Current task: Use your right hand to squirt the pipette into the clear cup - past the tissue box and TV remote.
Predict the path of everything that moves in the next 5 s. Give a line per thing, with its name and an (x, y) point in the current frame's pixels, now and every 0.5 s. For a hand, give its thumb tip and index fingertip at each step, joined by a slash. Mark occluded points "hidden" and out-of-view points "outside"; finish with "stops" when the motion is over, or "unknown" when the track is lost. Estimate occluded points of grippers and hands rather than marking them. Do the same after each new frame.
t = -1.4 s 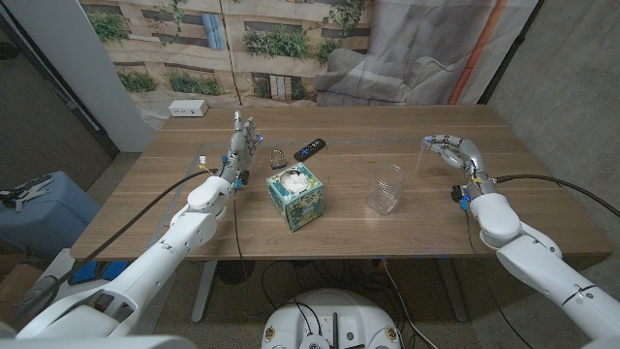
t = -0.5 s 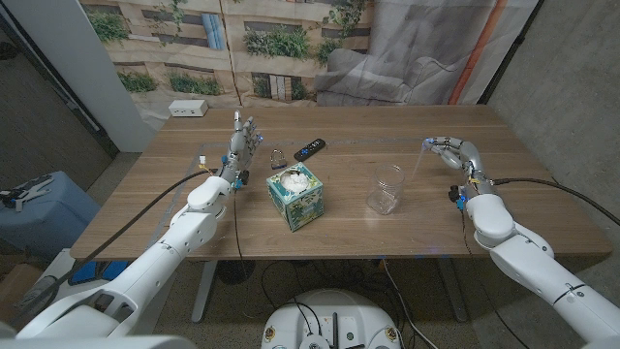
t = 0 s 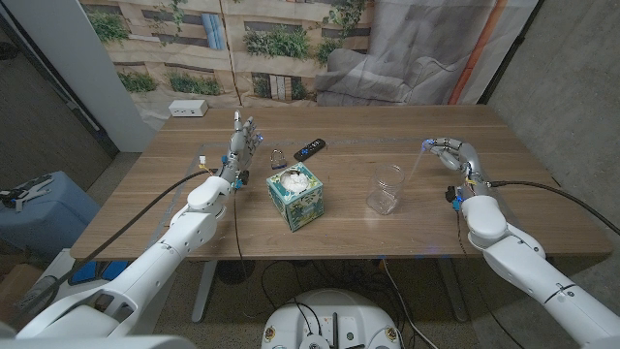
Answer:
robot's right hand: (425, 146) (425, 146) (427, 145) (427, 144) (426, 142) (425, 141) (423, 139) (423, 139) (424, 139) (425, 138) (427, 132)

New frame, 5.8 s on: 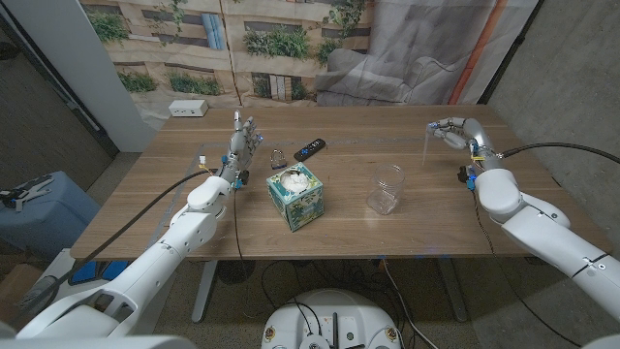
clear plastic pipette: (426, 144) (426, 140) (427, 139) (427, 140) (424, 143) (421, 146) (415, 150) (407, 155) (403, 158) (400, 162) (397, 167)
right robot hand: (427, 129)/(429, 126) (425, 126)/(426, 122) (424, 126)/(423, 122) (423, 129)/(421, 126) (419, 132)/(417, 130) (415, 136)/(414, 133) (410, 140)/(409, 138) (404, 144)/(403, 142) (402, 147)/(401, 145) stops

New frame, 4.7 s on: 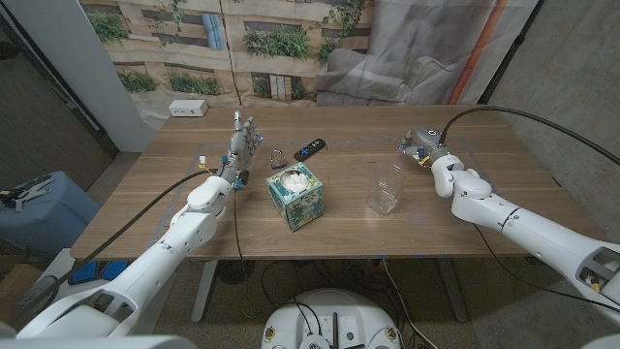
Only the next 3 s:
clear plastic pipette: (399, 163) (395, 174) (392, 183) stops
right robot hand: (400, 151)/(399, 148) (400, 152)/(399, 145) (400, 154)/(399, 142) (398, 154)/(399, 138) (398, 146)/(401, 131) (398, 132)/(405, 121) (399, 118)/(411, 113)

